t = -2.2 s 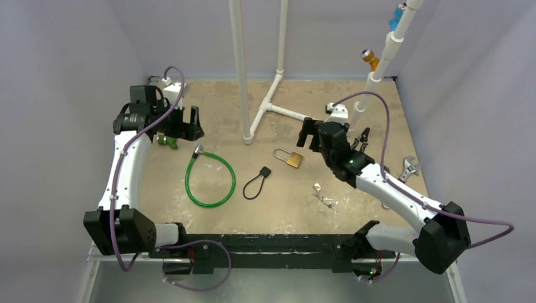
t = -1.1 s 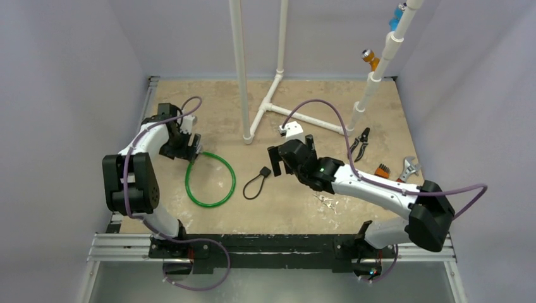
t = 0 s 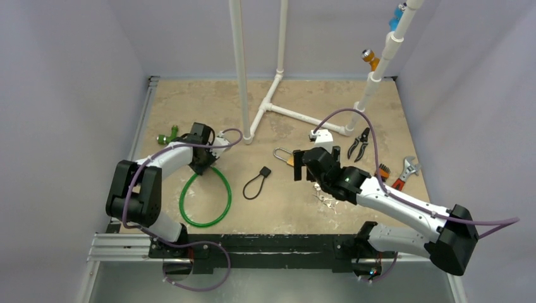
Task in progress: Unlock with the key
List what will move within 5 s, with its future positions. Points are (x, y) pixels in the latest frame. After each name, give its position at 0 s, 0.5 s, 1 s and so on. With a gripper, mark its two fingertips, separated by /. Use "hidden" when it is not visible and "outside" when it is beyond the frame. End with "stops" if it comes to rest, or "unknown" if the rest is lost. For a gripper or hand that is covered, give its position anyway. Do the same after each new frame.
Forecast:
small keys on a ring: (317, 189) (317, 189) (317, 189) (317, 189) (317, 189) (316, 189) hidden hidden hidden hidden (297, 183)
robot's left gripper: (199, 170)/(201, 172) (210, 160)/(217, 168) (189, 149)/(205, 159) (193, 153)/(208, 164) (204, 156)/(216, 173) (218, 150)/(223, 180) (229, 155)/(230, 186) (228, 157)/(230, 187) (228, 159)/(231, 188) stops
robot's right gripper: (297, 167)/(324, 164) (297, 179)/(322, 177) (302, 183)/(325, 184) (305, 183)/(319, 184) (309, 182)/(311, 182) (300, 175)/(301, 175) (292, 182)/(308, 179) (297, 184)/(306, 183) (294, 176)/(306, 175) (298, 180)/(304, 179) (300, 180)/(301, 179)

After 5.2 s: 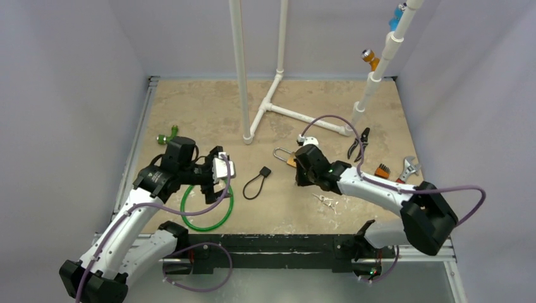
small keys on a ring: (297, 183) (279, 173) (268, 167) (267, 165) (266, 163) (265, 162) (256, 158) (249, 154) hidden hidden hidden
robot's left gripper: (229, 167)/(232, 195) (249, 158)/(251, 187) (260, 157)/(264, 182) (263, 160)/(267, 179) (266, 159)/(268, 175) (265, 162)/(265, 163) (254, 151)/(254, 152) (243, 145)/(243, 145) (243, 155)/(242, 156) (235, 178)/(234, 179) (243, 171)/(243, 172)
robot's right gripper: (297, 178)/(298, 178) (274, 165)/(275, 165) (269, 161)/(269, 161) (267, 159)/(268, 158) (267, 158)/(267, 158) (266, 157)/(267, 157) (264, 162)/(274, 155) (263, 151)/(273, 143) (264, 153)/(274, 140) (256, 168)/(261, 152) (244, 178)/(247, 162)

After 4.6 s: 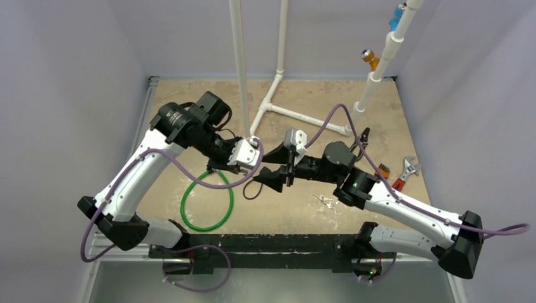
small keys on a ring: hidden hidden hidden hidden hidden (254, 172) (258, 170) (266, 164) (271, 163) (274, 161) (277, 160)
robot's left gripper: (239, 173)/(239, 173) (244, 170)/(243, 171) (242, 170)/(242, 171) (241, 170)/(240, 171) (239, 170)/(239, 171) (236, 167)/(232, 185) (242, 162)/(240, 178) (213, 145)/(223, 163) (203, 165)/(212, 177) (206, 166)/(212, 176) (209, 167)/(213, 175)
robot's right gripper: (253, 177)/(257, 159) (241, 180)/(243, 166) (245, 171)/(249, 159) (244, 171)/(247, 163) (243, 168)/(244, 167) (254, 170)/(254, 169) (253, 170)/(253, 169) (267, 161)/(268, 159) (274, 159)/(274, 158) (277, 155)/(278, 154) (282, 155)/(282, 154)

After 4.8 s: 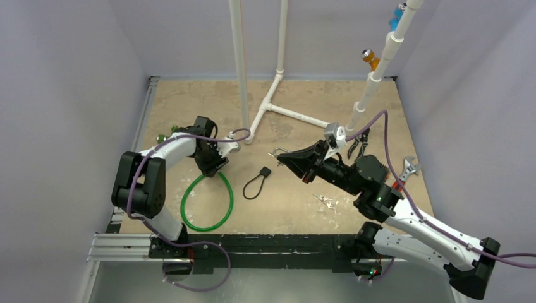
green cable lock: (207, 198) (210, 189) (216, 185) (224, 191) (224, 178) (223, 166) (224, 165) (226, 166) (229, 167) (262, 176) (268, 177)
small keys on a ring: (276, 159) (280, 162) (282, 161) (280, 156) (267, 159) (254, 163) (251, 160) (249, 159) (248, 160) (253, 160) (286, 159)
robot's left gripper: (208, 167)/(212, 176) (211, 170)/(212, 172) (218, 144)/(218, 147) (220, 159)/(221, 163) (224, 150)/(224, 154) (224, 145)/(224, 148) (226, 147)/(226, 150) (228, 147)/(228, 151) (228, 147)/(228, 150) (228, 148)/(228, 149) (248, 159)/(243, 180)
robot's right gripper: (279, 155)/(280, 154) (285, 154)/(285, 153) (289, 153)/(289, 152) (284, 148)/(284, 147) (265, 156)/(265, 155) (256, 157)/(257, 157) (252, 154)/(253, 153) (251, 153)/(251, 152) (249, 154)/(249, 154) (249, 155)/(250, 154) (292, 145)/(293, 145)

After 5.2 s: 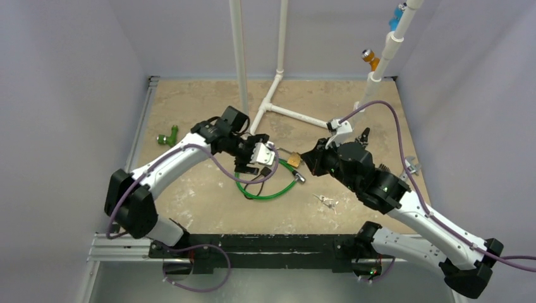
green cable lock: (267, 177) (267, 177) (267, 177) (264, 180) (240, 193) (241, 196) (244, 195) (244, 194) (244, 192) (245, 190) (239, 183)
small keys on a ring: (301, 158) (315, 153) (321, 148) (330, 146) (332, 146) (332, 146) (331, 146) (332, 145) (333, 143) (333, 143) (326, 142)
robot's left gripper: (264, 153)/(258, 173) (275, 152)/(271, 163) (270, 156)/(268, 163) (269, 155)/(268, 156) (241, 162)/(241, 164) (240, 167)/(240, 171) (247, 160)/(246, 175) (258, 163)/(255, 176) (258, 165)/(255, 174) (256, 170)/(255, 171) (253, 148)/(253, 150)
robot's right gripper: (303, 154)/(304, 153) (320, 147)/(322, 147) (325, 142)/(326, 142) (332, 139)/(333, 139) stops

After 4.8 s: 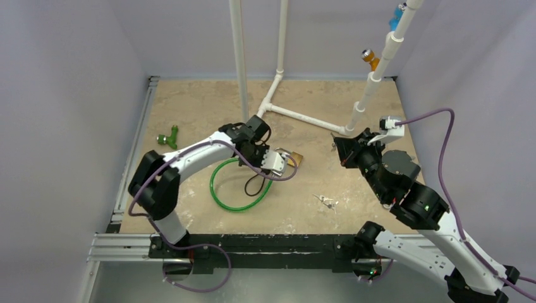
green cable lock: (243, 184) (230, 182) (222, 169) (222, 158) (221, 151) stops
small keys on a ring: (333, 142) (311, 142) (280, 144) (271, 145) (268, 147) (266, 142) stops
robot's left gripper: (253, 161)/(253, 163) (237, 145)/(237, 147) (220, 136)/(220, 138) (219, 128)/(220, 130) (216, 120)/(217, 122) stops
robot's right gripper: (336, 137)/(337, 137) (314, 135)/(315, 134) (282, 136)/(282, 135) (272, 139)/(273, 138) (270, 139)/(270, 138) (269, 135)/(270, 135) stops

